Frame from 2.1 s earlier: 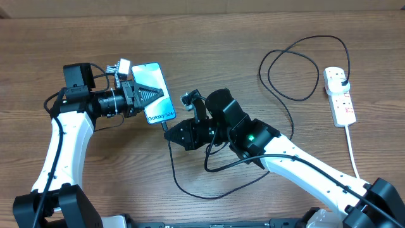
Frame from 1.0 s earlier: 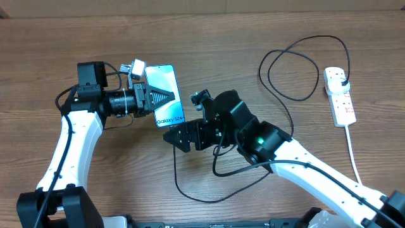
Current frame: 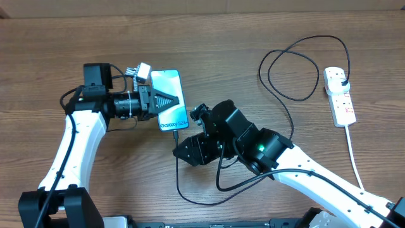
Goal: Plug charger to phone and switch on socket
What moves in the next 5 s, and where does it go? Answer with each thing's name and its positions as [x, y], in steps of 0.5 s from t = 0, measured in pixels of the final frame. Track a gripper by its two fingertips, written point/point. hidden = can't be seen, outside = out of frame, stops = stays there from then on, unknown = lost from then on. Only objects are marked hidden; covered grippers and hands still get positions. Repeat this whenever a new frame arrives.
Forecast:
Galaxy smartphone with blue screen: [170, 100] [173, 100] [173, 98] [173, 98] [173, 99] [172, 98] [174, 98] [180, 100] [180, 97] [183, 96] [197, 98]
black charger cable plug: [175, 134] [178, 135] [179, 133] [178, 133] [178, 134] [177, 135] [176, 136] [181, 138] [181, 136] [183, 134] [194, 134]
robot's left gripper: [178, 100]/[178, 100] [181, 100]/[181, 100] [181, 99]/[181, 99] [181, 98]/[181, 98] [181, 99]/[181, 99] [179, 97]/[179, 97] [181, 99]/[181, 99] [187, 101]/[187, 101] [187, 99]/[187, 99] [185, 94]/[187, 93] [166, 85]/[172, 82]
robot's right gripper: [176, 152]/[188, 147] [175, 148]/[180, 146] [175, 145]/[175, 145] [175, 142]/[175, 142] [170, 138]/[180, 137] [182, 130]/[198, 127] [182, 134]/[187, 128] [180, 128]/[182, 125] [180, 125]/[181, 125] [181, 124]/[181, 124] [196, 123]/[196, 123]

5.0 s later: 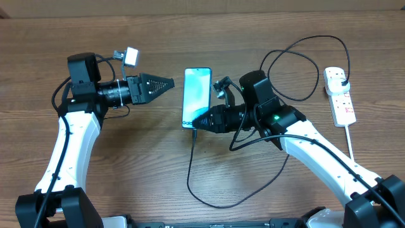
Galaxy smartphone with blue screen: [197, 98] [207, 107] [207, 113] [208, 117] [207, 118] [206, 120] [203, 123] [203, 124] [204, 124] [203, 124] [201, 125]
black charger cable plug: [194, 134] [203, 139] [204, 143] [205, 147] [205, 148] [203, 149] [201, 152] [200, 152] [201, 152] [199, 151] [195, 151]
robot's left gripper: [166, 85]/[172, 82] [152, 87]/[167, 79] [138, 88]/[159, 79] [124, 90]/[148, 79] stops
robot's right gripper: [196, 123]/[196, 123] [205, 130]/[205, 130] [205, 134]/[205, 134] [206, 138]/[206, 138] [206, 138]/[206, 138] [205, 140]/[205, 140] [201, 144]/[201, 144] [201, 144]/[202, 144] [201, 143]/[202, 144] [201, 143]/[204, 143] [202, 143]/[206, 143]

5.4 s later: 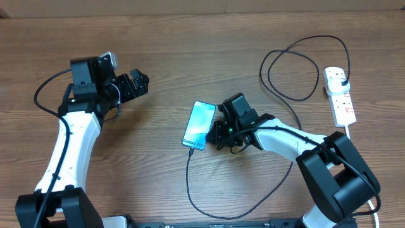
robot's right gripper: [209, 137]/[213, 138] [218, 121]/[218, 121] [216, 118]/[216, 118] [212, 116]/[213, 116] [215, 118]/[216, 118] [211, 116]/[223, 118] [209, 115]/[226, 118] [207, 114]/[227, 117] [207, 114]/[229, 118] [212, 114]/[237, 118] [237, 91]/[266, 99]

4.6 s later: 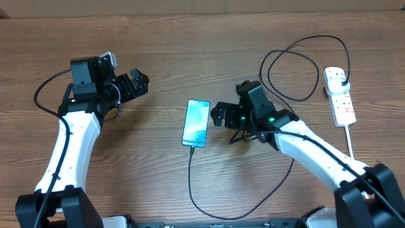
robot's right gripper: [214, 113]/[240, 117] [249, 84]/[279, 92] [328, 85]/[354, 106] [353, 90]/[374, 116] [351, 98]/[368, 123] [355, 92]/[371, 118] [353, 92]/[369, 117] [349, 95]/[364, 120] [348, 96]/[362, 120] [347, 96]/[363, 120] [342, 98]/[358, 121]

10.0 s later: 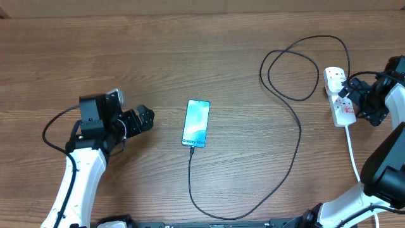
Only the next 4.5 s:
robot's left gripper: [128, 124]/[152, 113] [128, 125]/[152, 114] [115, 125]/[141, 113] [123, 101]/[152, 98] [129, 113]/[158, 115] [132, 131]/[160, 135] [122, 141]/[151, 140] [110, 134]/[143, 133] stops

